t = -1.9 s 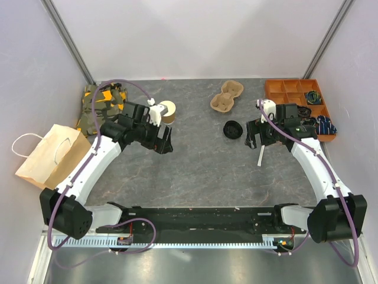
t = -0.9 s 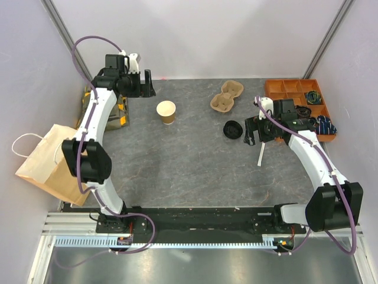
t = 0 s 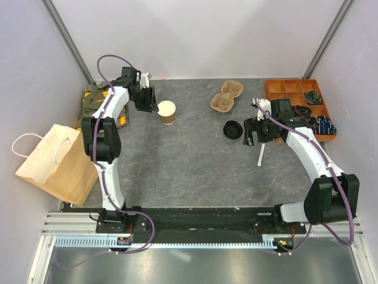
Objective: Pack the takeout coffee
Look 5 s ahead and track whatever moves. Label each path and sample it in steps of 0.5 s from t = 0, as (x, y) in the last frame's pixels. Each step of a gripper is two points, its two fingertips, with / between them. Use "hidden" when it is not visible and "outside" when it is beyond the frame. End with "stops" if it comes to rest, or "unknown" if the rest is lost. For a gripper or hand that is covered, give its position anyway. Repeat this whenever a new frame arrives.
brown paper cup: (167, 112) (171, 121) (189, 148) (195, 157) (197, 156) stops
black cup lid: (233, 129) (233, 129) (233, 129) (233, 129) (233, 129) (233, 129) (233, 129) (233, 129) (233, 129) (233, 129) (241, 124)
black cup lid: (233, 130) (233, 130) (233, 130) (233, 130) (233, 130) (233, 130) (233, 130) (233, 130) (233, 130) (233, 130) (241, 125)
robot's left gripper: (152, 111)/(159, 110) (161, 114)/(161, 114) (185, 144)/(185, 144) (190, 150)/(190, 150) (191, 150)/(191, 150) (191, 149)/(194, 151) (189, 139)/(203, 148) (173, 115)/(187, 121) (170, 119)/(184, 127) stops
robot's right gripper: (244, 142)/(261, 138) (244, 143)/(261, 138) (244, 143)/(261, 138) (245, 142)/(262, 136) (245, 142)/(262, 136) (246, 142)/(262, 137) (245, 142)/(261, 136) (233, 136)/(244, 130) (223, 136)/(232, 129) (224, 133)/(230, 128) (232, 128)/(235, 126)

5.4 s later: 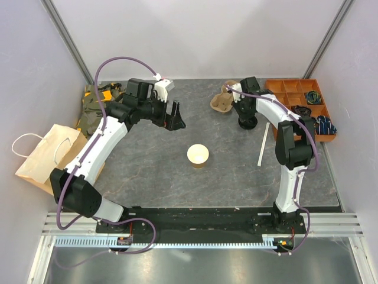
black cup lid: (247, 121) (235, 114) (222, 120) (211, 142) (209, 145) (209, 147) (209, 147) (209, 149) (207, 156) (202, 159) (194, 153)
robot's left gripper: (171, 119)/(185, 126) (174, 115)/(187, 123) (178, 125)/(183, 144) (201, 139)/(201, 150) (203, 140)/(204, 149) (204, 141)/(204, 146) (205, 144)/(205, 145) (204, 146)/(204, 147) (201, 150)/(201, 151) (196, 156)/(196, 156) (188, 145)/(188, 146)
robot's right gripper: (242, 120)/(243, 120) (240, 109)/(240, 109) (219, 122)/(219, 122) (212, 139)/(212, 139) (211, 140)/(211, 140) (210, 143)/(210, 143) (209, 143)/(209, 143) (209, 142)/(208, 145) (214, 127)/(215, 133) (234, 115)/(247, 116) (242, 112)/(258, 107)

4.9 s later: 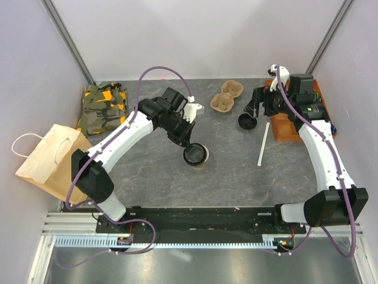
robot's left gripper: (189, 147)/(189, 148) (191, 145)/(191, 145) (192, 147)/(192, 147) (192, 146)/(192, 146) (192, 145)/(193, 146) (192, 146)/(193, 146) (192, 146)/(193, 147) (189, 144)/(196, 146) (177, 111)/(190, 121) (182, 137)/(190, 143) (190, 151)/(192, 151)
robot's right gripper: (245, 109)/(262, 105) (231, 124)/(243, 120) (225, 134)/(237, 128) (225, 134)/(237, 128) (225, 135)/(237, 128) (225, 135)/(236, 129) (225, 135)/(236, 129) (225, 135)/(236, 128) (226, 111)/(238, 100) (208, 124)/(213, 126) (198, 135)/(201, 140)

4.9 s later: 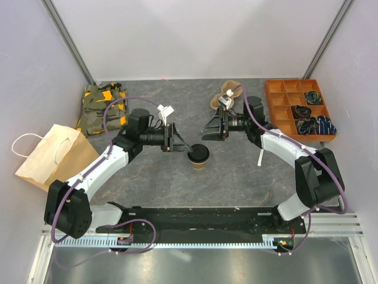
robot's left gripper: (189, 150)/(192, 150) (193, 152)/(193, 151) (195, 152)/(195, 152) (195, 154)/(196, 154) (194, 156)/(194, 156) (194, 150)/(195, 150) (195, 152)/(195, 152) (195, 157)/(195, 157) (196, 157)/(196, 157) (195, 151)/(196, 151) (200, 151)/(200, 151)
robot's right gripper: (199, 134)/(203, 138) (199, 145)/(199, 146) (199, 151)/(199, 152) (199, 153)/(199, 153) (200, 154)/(200, 154) (200, 154)/(200, 154) (200, 154)/(200, 154) (200, 154)/(200, 154) (200, 155)/(200, 155) (198, 149)/(198, 149) (205, 140)/(205, 140)

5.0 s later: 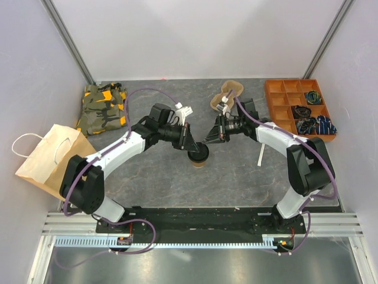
robot's left gripper: (199, 150)/(199, 150) (201, 153)/(201, 153) (201, 155)/(201, 155) (201, 154)/(201, 154) (201, 154)/(201, 154) (201, 154)/(201, 154) (197, 146)/(197, 146) (182, 147)/(182, 147) (189, 150)/(189, 150) (192, 146)/(192, 146) (194, 150)/(194, 151)
robot's right gripper: (203, 142)/(203, 142) (210, 140)/(210, 140) (207, 142)/(207, 142) (204, 142)/(204, 142) (203, 144)/(203, 144) (203, 145)/(203, 145) (200, 146)/(200, 146) (199, 154)/(199, 154) stops

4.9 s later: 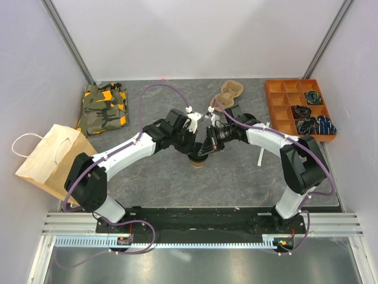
robot's left gripper: (194, 151)/(194, 151) (194, 144)/(194, 144) (190, 151)/(190, 151) (191, 150)/(191, 150) (194, 144)/(194, 144) (192, 153)/(192, 154) (200, 147)/(201, 147) (203, 148)/(204, 148) (202, 151)/(203, 151) stops
robot's right gripper: (199, 155)/(199, 155) (200, 154)/(200, 154) (200, 154)/(200, 154) (200, 154)/(200, 154) (200, 154)/(200, 154) (200, 154)/(200, 154) (202, 149)/(202, 149) (209, 151)/(209, 151) (207, 153)/(207, 153) (207, 149)/(207, 149) (204, 153)/(204, 153)

